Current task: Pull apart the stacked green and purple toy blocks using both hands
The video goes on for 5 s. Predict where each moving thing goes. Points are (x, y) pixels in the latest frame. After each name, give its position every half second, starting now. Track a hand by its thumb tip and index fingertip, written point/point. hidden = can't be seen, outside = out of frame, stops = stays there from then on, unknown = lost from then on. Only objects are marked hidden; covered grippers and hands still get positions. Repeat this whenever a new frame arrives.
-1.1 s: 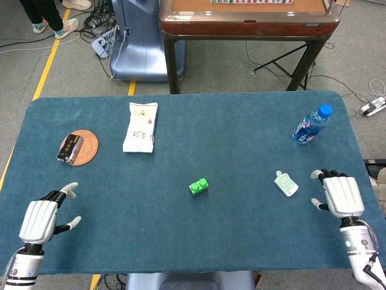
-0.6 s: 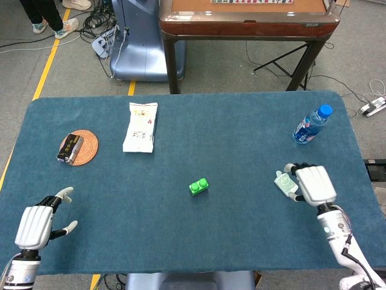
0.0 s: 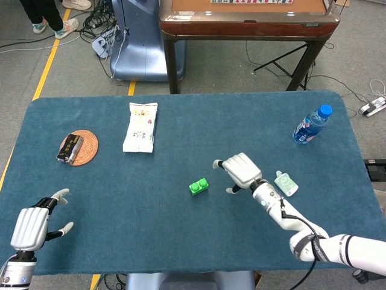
green toy block: (198, 187) (198, 187) (198, 187) (197, 185) (192, 176) (184, 171) (178, 173) (177, 175) stops
purple toy block: hidden hidden hidden hidden (188, 178) (178, 174) (172, 175) (171, 177) (169, 177) stops
left robot hand: (72, 223)/(69, 190) (72, 225)/(68, 192) (74, 224)/(69, 191) (88, 215)/(83, 182) (124, 202)/(120, 169) (155, 193)/(151, 161) (164, 189)/(160, 159) (165, 188)/(161, 163) (169, 187)/(165, 164) (168, 185)/(163, 168) (169, 186)/(162, 173)
right robot hand: (227, 190)/(214, 167) (212, 192)/(199, 172) (204, 194)/(196, 179) (200, 191)/(197, 179) (195, 183)/(193, 169) (187, 178)/(185, 164) (181, 180)/(179, 165) (181, 181)/(179, 167) (179, 182)/(177, 167) stops

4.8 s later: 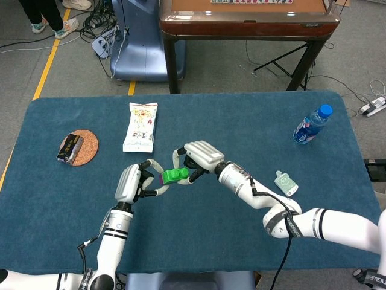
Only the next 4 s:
green toy block: (175, 175) (176, 176) (176, 175) (177, 175) (188, 172) (207, 170) (228, 143) (234, 133) (232, 135)
purple toy block: (169, 178) (168, 179) (168, 178) (168, 178) (165, 181) (170, 190) (195, 178) (204, 174) (204, 174)
left robot hand: (168, 185)/(163, 172) (170, 187)/(162, 174) (170, 185)/(162, 173) (169, 185)/(160, 173) (165, 188)/(157, 176) (168, 195)/(166, 173) (141, 187)/(133, 151) (94, 193)/(83, 153) (58, 202)/(47, 164)
right robot hand: (178, 182)/(176, 168) (179, 183)/(176, 169) (179, 182)/(177, 168) (180, 182)/(178, 167) (190, 179)/(188, 164) (210, 176)/(207, 164) (232, 173)/(222, 141) (270, 179)/(261, 141) (299, 187)/(293, 149)

